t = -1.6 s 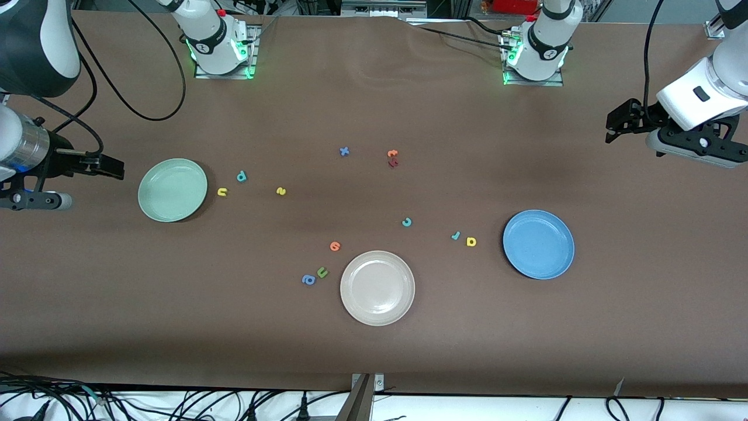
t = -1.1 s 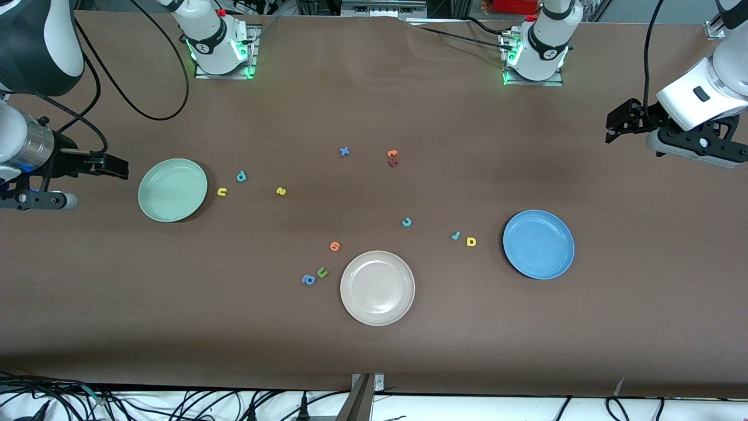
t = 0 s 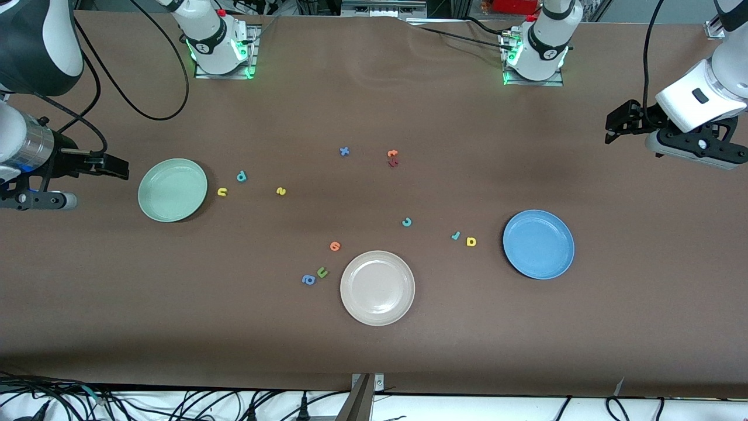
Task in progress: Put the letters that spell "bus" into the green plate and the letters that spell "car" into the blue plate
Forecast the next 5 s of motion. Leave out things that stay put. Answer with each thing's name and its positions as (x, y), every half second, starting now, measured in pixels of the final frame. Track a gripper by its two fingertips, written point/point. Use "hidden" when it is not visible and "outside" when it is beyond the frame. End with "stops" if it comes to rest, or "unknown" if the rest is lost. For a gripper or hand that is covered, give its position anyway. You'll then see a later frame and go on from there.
robot's left gripper: (608, 139)/(655, 151) (607, 139)/(653, 152) (606, 139)/(652, 152) (606, 139)/(652, 151) (606, 139)/(652, 151) (606, 139)/(652, 151) (606, 139)/(652, 151) (586, 142)/(631, 150) (495, 174)/(536, 171) (426, 196)/(460, 194) (404, 204)/(436, 200)

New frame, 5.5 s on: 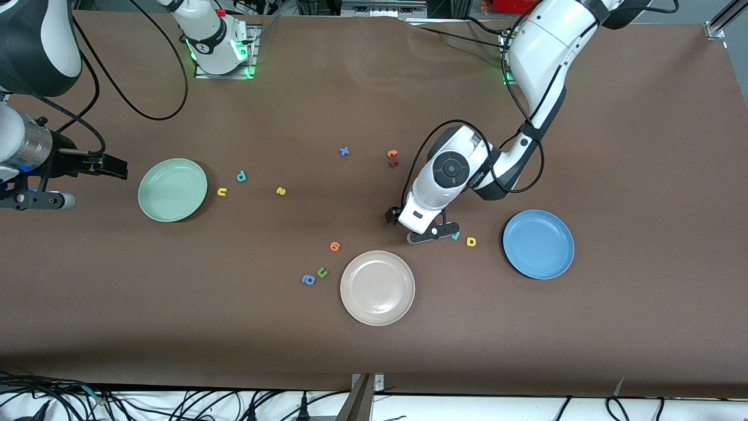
robot's left gripper: (394, 220)/(423, 214) (396, 218)/(419, 213) (400, 221)/(416, 218) (401, 222)/(415, 220) (404, 224)/(413, 222) (408, 225)/(417, 223) (433, 222)/(443, 221) (476, 232)/(485, 234) (522, 238)/(531, 242) (513, 233)/(539, 245) (467, 227)/(500, 235)
robot's right gripper: (80, 173)/(125, 175) (80, 173)/(125, 175) (80, 173)/(125, 175) (80, 173)/(124, 175) (80, 173)/(124, 175) (80, 173)/(125, 175) (91, 175)/(135, 177) (134, 201)/(170, 201) (178, 197)/(210, 199) (200, 188)/(231, 190) (215, 180)/(244, 181)

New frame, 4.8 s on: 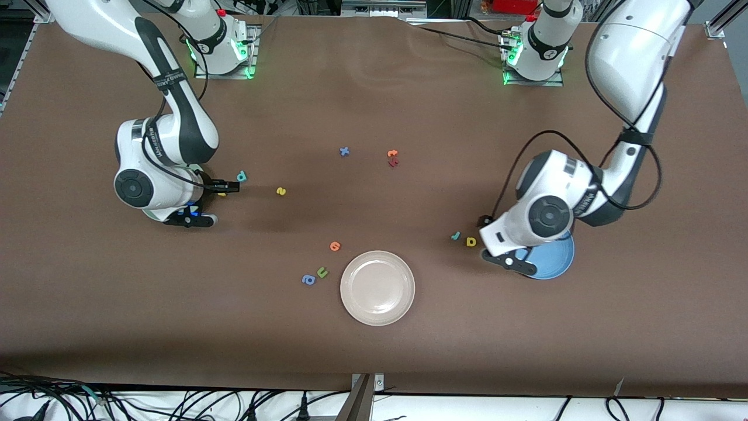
yellow letter a: (471, 242) hidden hidden hidden hidden hidden hidden hidden hidden hidden (517, 253)
robot's left gripper: (487, 228)/(519, 238) (457, 235)/(490, 243) (458, 242)/(476, 246) (461, 237)/(476, 241) (462, 240)/(477, 243) (465, 241)/(474, 243) (484, 237)/(493, 240) (513, 235)/(527, 242) (476, 227)/(507, 236) (444, 233)/(468, 241) (444, 230)/(462, 237)
robot's right gripper: (204, 184)/(234, 185) (221, 180)/(249, 178) (225, 178)/(250, 175) (230, 178)/(249, 176) (233, 178)/(251, 176) (236, 179)/(254, 176) (235, 180)/(252, 177) (239, 180)/(248, 178) (225, 181)/(234, 180) (165, 183)/(175, 182) (158, 189)/(168, 188)

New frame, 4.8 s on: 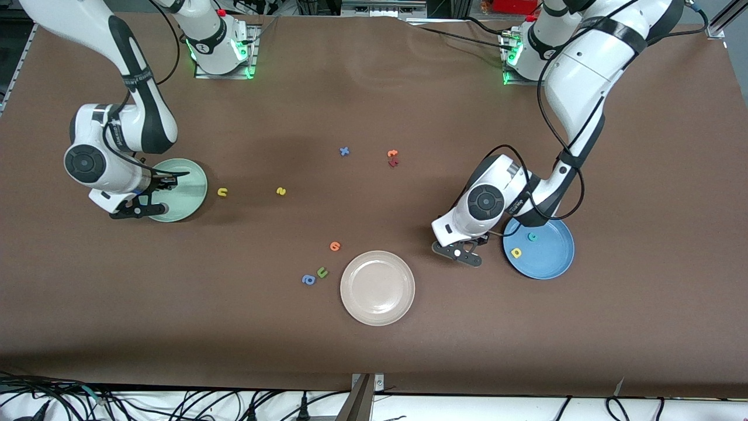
robot's left gripper: (446, 232)/(466, 240) (449, 233)/(455, 235) (462, 235)/(468, 237) (518, 238)/(524, 242) (513, 232)/(531, 244) (507, 216)/(540, 232) (562, 171)/(607, 181) (608, 150)/(659, 160) (601, 149)/(650, 160) (601, 137)/(648, 147) (604, 130)/(653, 140)
robot's right gripper: (159, 188)/(169, 187) (153, 191)/(168, 189) (167, 188)/(201, 189) (203, 191)/(223, 195) (210, 190)/(230, 194) (213, 188)/(232, 191) (214, 191)/(231, 195) (214, 190)/(231, 193) (217, 191)/(231, 194) (219, 191)/(227, 192) (199, 187)/(208, 188)

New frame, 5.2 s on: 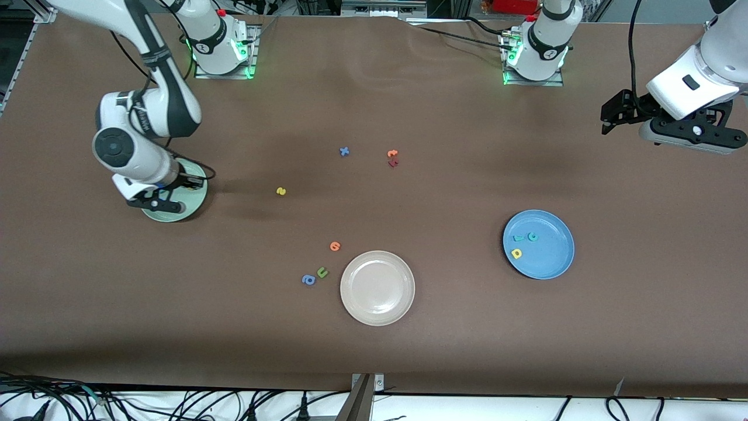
robot's right gripper: (186, 185)/(195, 186) (172, 181)/(189, 183) (201, 180)/(231, 187) (247, 183)/(275, 189) (264, 188)/(290, 191) (270, 189)/(286, 191) (275, 190)/(283, 191) (249, 182)/(258, 184) (174, 171)/(184, 172) (171, 171)/(188, 172) (151, 183)/(183, 184)

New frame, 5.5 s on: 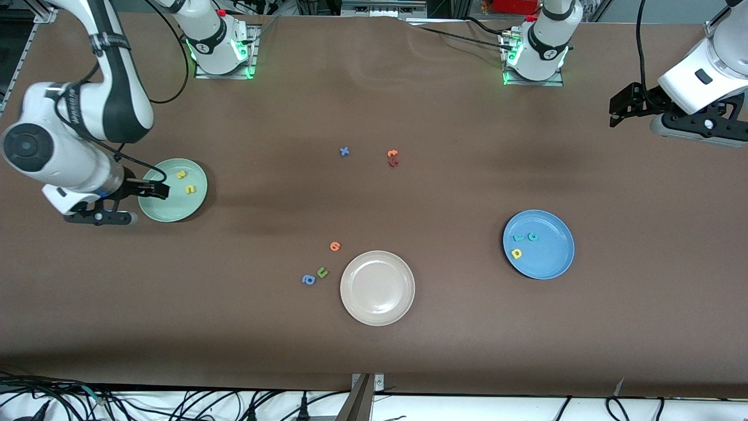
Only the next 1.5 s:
robot's right gripper: (127, 193)/(164, 195) (110, 196)/(151, 198) (108, 189)/(150, 191) (99, 177)/(142, 179)

